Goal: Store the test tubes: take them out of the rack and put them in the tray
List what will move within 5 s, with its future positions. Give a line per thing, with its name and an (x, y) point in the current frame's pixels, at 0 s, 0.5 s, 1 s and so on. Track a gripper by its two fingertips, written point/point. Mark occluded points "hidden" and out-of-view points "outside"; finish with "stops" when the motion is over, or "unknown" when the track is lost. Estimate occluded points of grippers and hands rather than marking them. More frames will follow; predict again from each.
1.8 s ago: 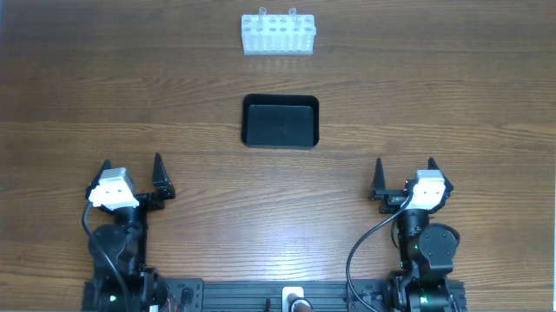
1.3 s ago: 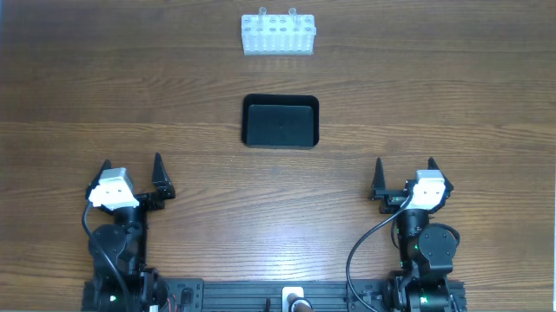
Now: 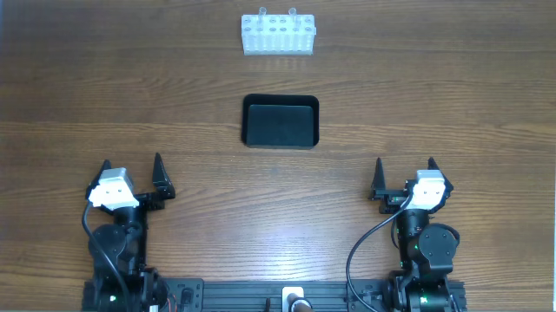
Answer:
robot's left gripper: (111, 161)/(157, 154) (109, 154)/(156, 148) (106, 77)/(162, 80) (193, 20)/(245, 36) outside/(283, 8) (237, 6)/(280, 5) (236, 1)/outside (241, 9)/(280, 12) (244, 8)/(281, 13) (245, 10)/(280, 15) (251, 11)/(275, 14)

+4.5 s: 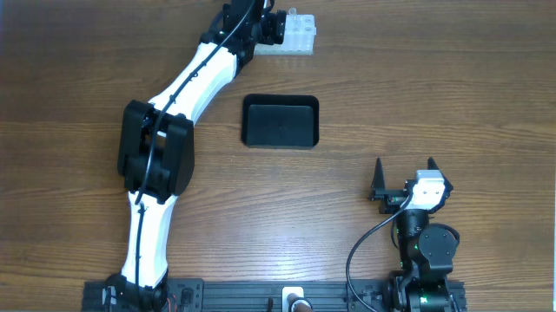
clear test tube: hidden hidden hidden hidden hidden hidden hidden hidden (252, 81) (248, 110) (252, 118)
robot's left gripper: (245, 10)/(280, 15) (251, 11)/(275, 14) (258, 15)/(272, 17) (261, 11)/(271, 12) (264, 11)/(269, 12) (264, 11)/(268, 12) (264, 4)/(269, 5) outside (250, 54)/(254, 54) (250, 84)/(255, 84) (258, 98)/(262, 98)

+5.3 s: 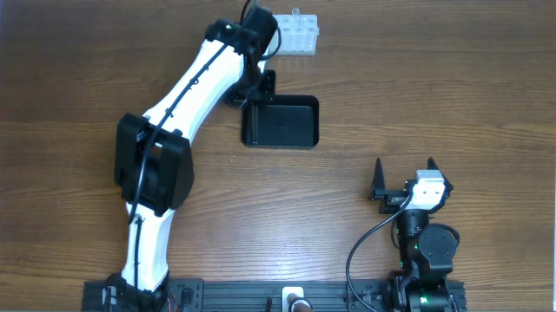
clear test tube: (255, 123) (256, 125) (258, 127) (269, 128) (275, 129) stops
robot's left gripper: (258, 102)/(262, 102) (261, 101)/(265, 101) (260, 105)/(267, 105) (261, 102)/(269, 102) (267, 30)/(288, 29) outside outside outside/(280, 0) outside/(280, 2) (248, 5)/(273, 5) (245, 4)/(270, 4)

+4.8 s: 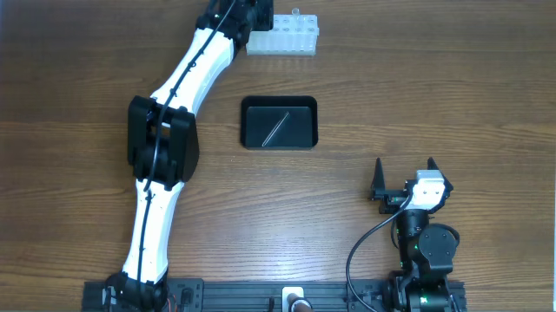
clear test tube: hidden hidden hidden hidden hidden hidden (263, 12) (250, 23) (251, 54) (256, 88) (260, 117)
robot's left gripper: (244, 4)/(269, 4) (245, 4)/(270, 4) (257, 4)/(278, 7) (264, 4)/(270, 5) (265, 4)/(269, 5) (265, 6)/(268, 6) outside outside (241, 47)/(246, 48) (263, 77)/(267, 77) (262, 95)/(266, 95)

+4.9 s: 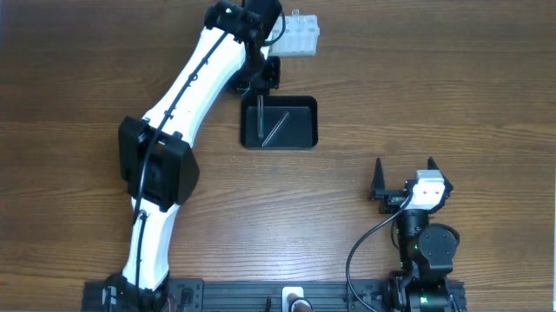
clear test tube: (261, 116) (259, 120) (257, 124) (256, 126) (258, 127) stops
robot's left gripper: (263, 92)/(267, 92) (259, 100)/(263, 100) (258, 104)/(262, 104) (258, 105)/(262, 104) (256, 107)/(264, 106) (253, 102)/(266, 101) (227, 42)/(248, 40) (176, 83)/(227, 77) (143, 96)/(191, 86) (103, 114)/(148, 105) (76, 135)/(120, 127)

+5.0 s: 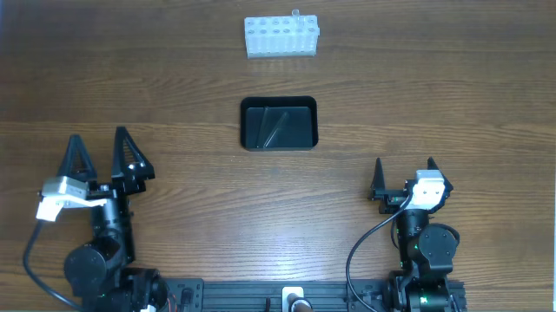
robot's left gripper: (76, 135)/(120, 127) (80, 151)/(124, 141) (109, 164)/(149, 151) (109, 162)/(154, 153) stops
robot's right gripper: (381, 159)/(428, 159) (381, 159)/(428, 159) (381, 159)/(428, 159) (381, 159)/(428, 159) (381, 159)/(428, 159) (381, 159)/(428, 159) (381, 159)/(428, 159) (399, 159)/(452, 163) (426, 105)/(489, 112) (358, 50)/(416, 41) (319, 9)/(373, 0)

